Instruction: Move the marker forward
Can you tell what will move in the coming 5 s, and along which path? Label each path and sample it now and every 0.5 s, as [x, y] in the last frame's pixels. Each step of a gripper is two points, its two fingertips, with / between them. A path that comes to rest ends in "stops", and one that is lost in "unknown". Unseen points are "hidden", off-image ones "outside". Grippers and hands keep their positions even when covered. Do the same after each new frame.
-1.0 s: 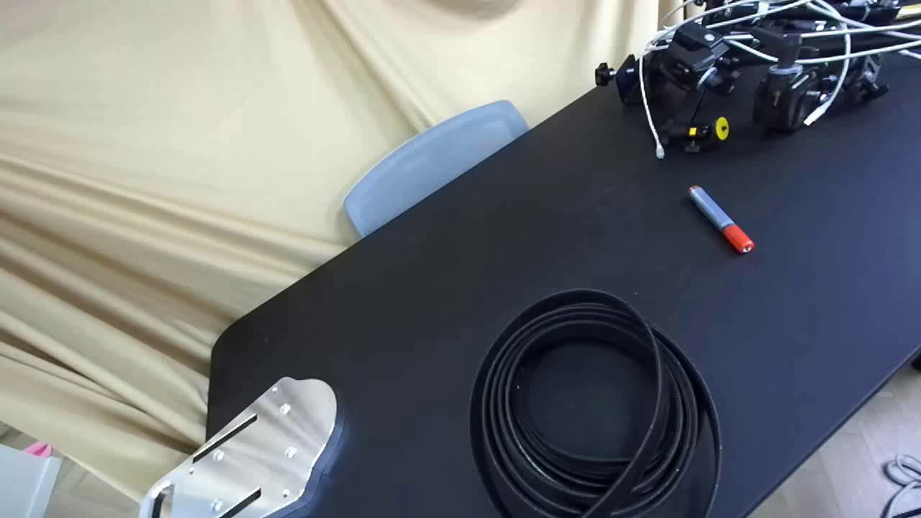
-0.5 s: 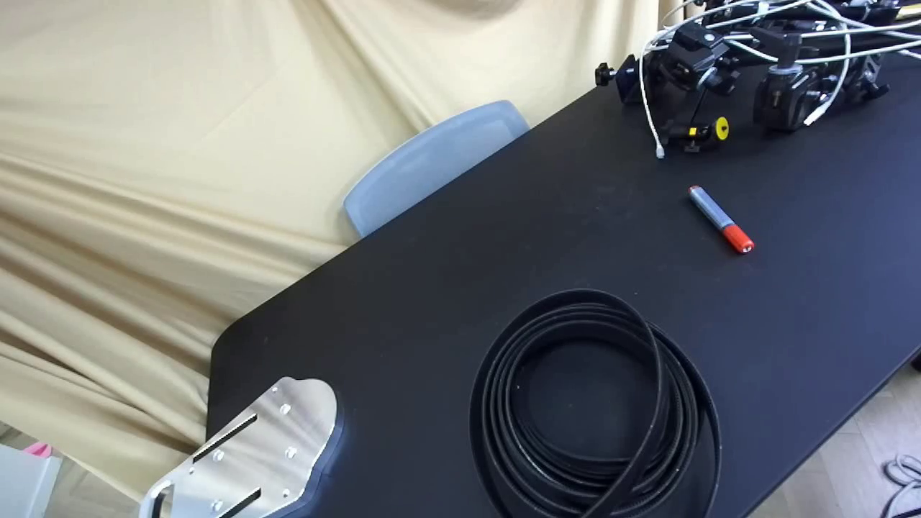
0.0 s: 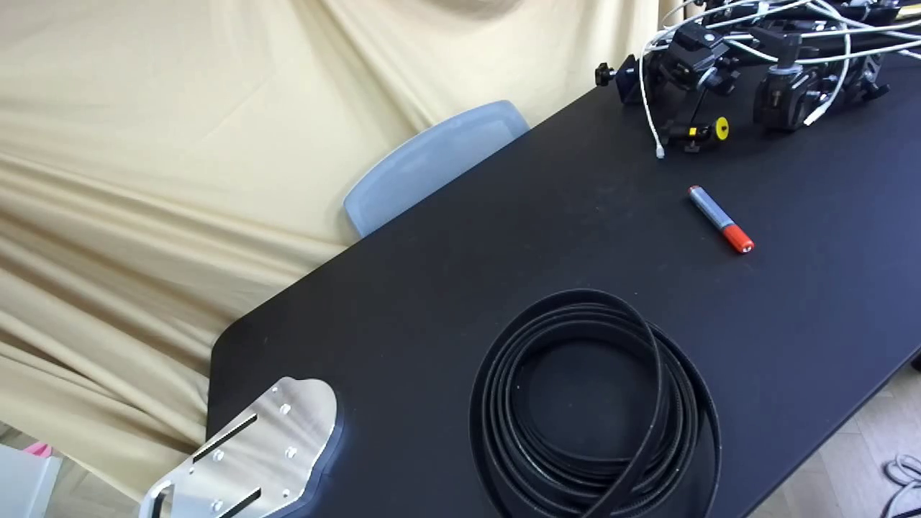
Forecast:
grey marker with red cap: [721, 220] [721, 220] [721, 220] [721, 220] [721, 220] [721, 220] [721, 220] [721, 220] [722, 220] [727, 220] [704, 190]
black two-finger gripper: outside outside [714, 26]/[826, 3] [721, 104]/[823, 76] [730, 136]/[833, 107] [733, 169]/[830, 139] [714, 205]/[802, 177] [703, 228]/[777, 204] [713, 233]/[756, 219] [718, 228]/[740, 219] [694, 195]/[711, 186]

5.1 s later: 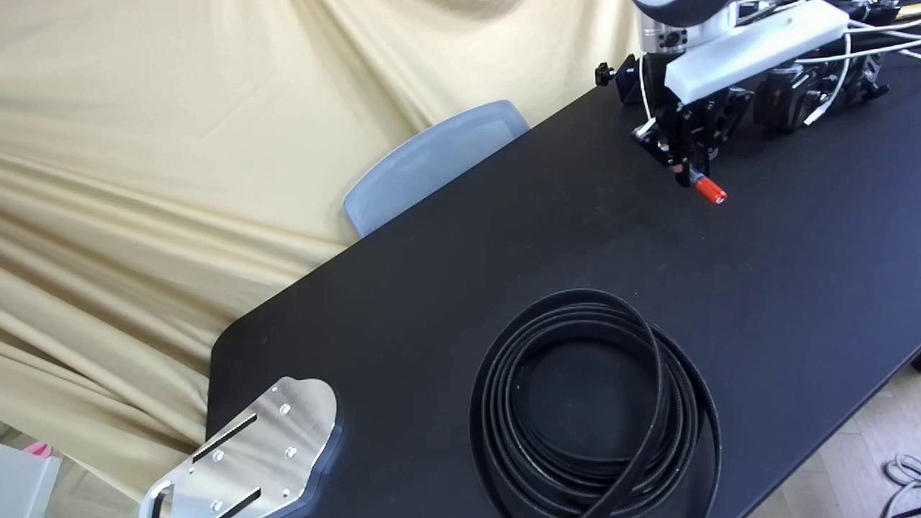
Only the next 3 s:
grey marker with red cap: [696, 180] [642, 158] [630, 170] [628, 185] [623, 194] stops
black two-finger gripper: [685, 184]/[702, 176] [631, 164]/[647, 156] [620, 176]/[635, 168] [621, 191]/[635, 183] [613, 199]/[634, 187] [599, 192]/[645, 168] [594, 177]/[656, 145]

